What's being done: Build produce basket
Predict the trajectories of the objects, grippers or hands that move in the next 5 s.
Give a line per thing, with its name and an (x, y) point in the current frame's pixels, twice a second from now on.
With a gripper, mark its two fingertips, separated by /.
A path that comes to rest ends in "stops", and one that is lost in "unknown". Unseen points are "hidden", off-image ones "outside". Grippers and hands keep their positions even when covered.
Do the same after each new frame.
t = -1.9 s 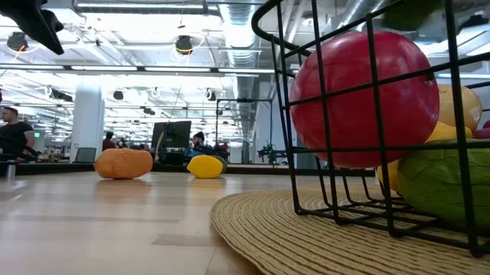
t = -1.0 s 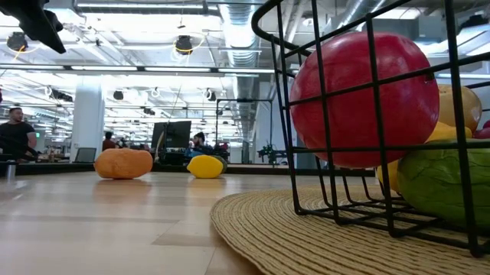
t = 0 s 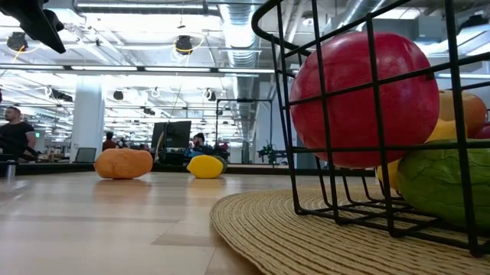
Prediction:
robot's left gripper: (63, 53)/(56, 46) (63, 53)/(57, 46) (80, 45)/(76, 38) (87, 46)/(81, 40) (95, 69)/(96, 68) (104, 100)/(107, 97) (121, 131)/(123, 133) (138, 134)/(139, 128) (137, 132)/(139, 124) (137, 132)/(141, 124) (125, 141)/(128, 135)
robot's right gripper: outside outside outside outside/(264, 13) (266, 31)/(282, 43) (270, 36)/(278, 46) outside outside outside outside outside

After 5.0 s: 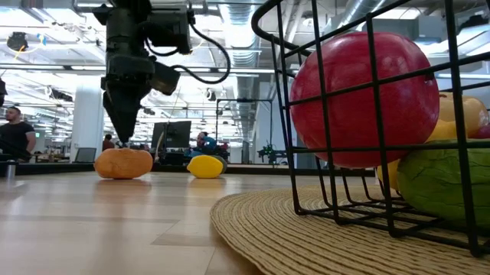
orange sweet potato: (123, 163) (123, 163) (123, 163) (114, 163) (138, 134) (202, 23) hidden hidden hidden (400, 15) (422, 37)
robot's left gripper: (125, 141)/(128, 135) (134, 134)/(137, 133) (126, 148)/(129, 150) (107, 176)/(105, 183) (133, 148)/(131, 150) (207, 54)/(202, 40) outside outside outside (443, 11)/outside (443, 31)/outside
robot's right gripper: outside outside outside outside outside outside (334, 23)/(340, 23) (323, 31)/(326, 31) stops

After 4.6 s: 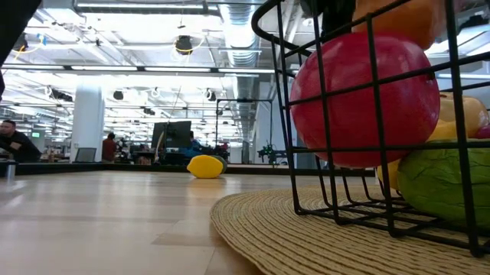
orange sweet potato: (400, 15) (427, 43) (454, 71) (471, 87) (471, 87) (471, 87) (471, 87) (471, 87) (471, 87) (466, 88) (454, 89)
robot's left gripper: (439, 23)/outside (444, 31)/outside (417, 44)/outside (276, 23)/(271, 16) outside (112, 11)/(119, 9) (108, 12)/(111, 11) (119, 9)/(124, 7) (122, 11)/(126, 11) stops
robot's right gripper: (323, 30)/(326, 31) (323, 30)/(326, 31) (323, 30)/(326, 31) (322, 28)/(325, 29) outside outside outside outside stops

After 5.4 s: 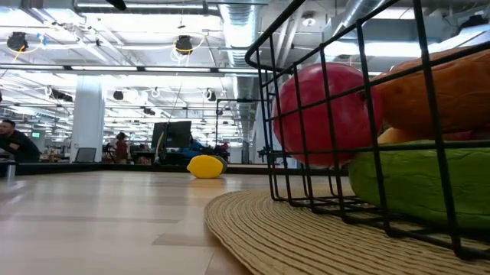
orange sweet potato: (443, 90) (406, 100) (358, 120) (348, 125) (348, 125) hidden hidden hidden hidden (310, 126) (316, 124)
black wire basket: (404, 117) (394, 119) (372, 124) (367, 125) (367, 125) (351, 126) (331, 128) (310, 130) (310, 130) (327, 128) (346, 127)
round woven placemat: (387, 228) (380, 223) (373, 206) stops
robot's right gripper: outside outside (313, 110)/(313, 110) outside outside outside (450, 90)/(450, 90) (402, 38)/(403, 38) (355, 62)/(355, 62) (395, 101)/(395, 101) (488, 46)/(488, 46)

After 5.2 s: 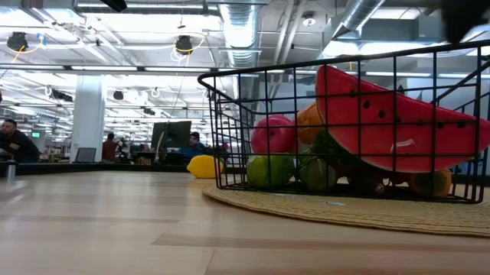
orange sweet potato: (320, 122) (320, 122) (329, 120) (345, 118) stops
black wire basket: (352, 127) (352, 127) (367, 126) (387, 125) stops
robot's left gripper: (121, 13)/(125, 11) (121, 13)/(125, 11) (121, 13)/(125, 11) (121, 13)/(125, 11) (136, 15)/(144, 14) (144, 20)/(151, 24) (154, 24)/(163, 25) (172, 23)/(178, 7) (168, 26)/(180, 4) (185, 75)/(193, 74) (181, 130)/(184, 134)
robot's right gripper: (454, 46)/(454, 46) (394, 68)/(394, 68) (485, 98)/(485, 98) (488, 64)/outside outside (297, 29)/(298, 30) outside outside outside outside outside

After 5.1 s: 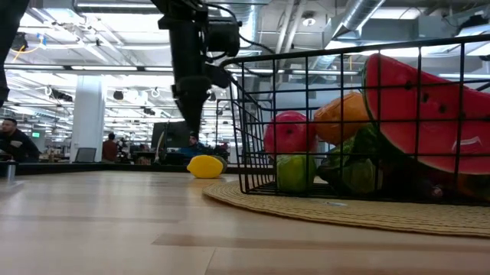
yellow lemon: (205, 167) (205, 167) (205, 167) (204, 167) (201, 155) (211, 94) (242, 27) (266, 19) (284, 51) (304, 95) (318, 134)
robot's left gripper: (190, 131)/(193, 133) (210, 130)/(214, 132) (201, 153)/(203, 160) (206, 161)/(209, 171) (195, 160)/(195, 164) (211, 88)/(212, 88) outside (282, 39)/(280, 32) (283, 84)/(280, 77) (300, 64)/(297, 51) (277, 39)/(275, 44)

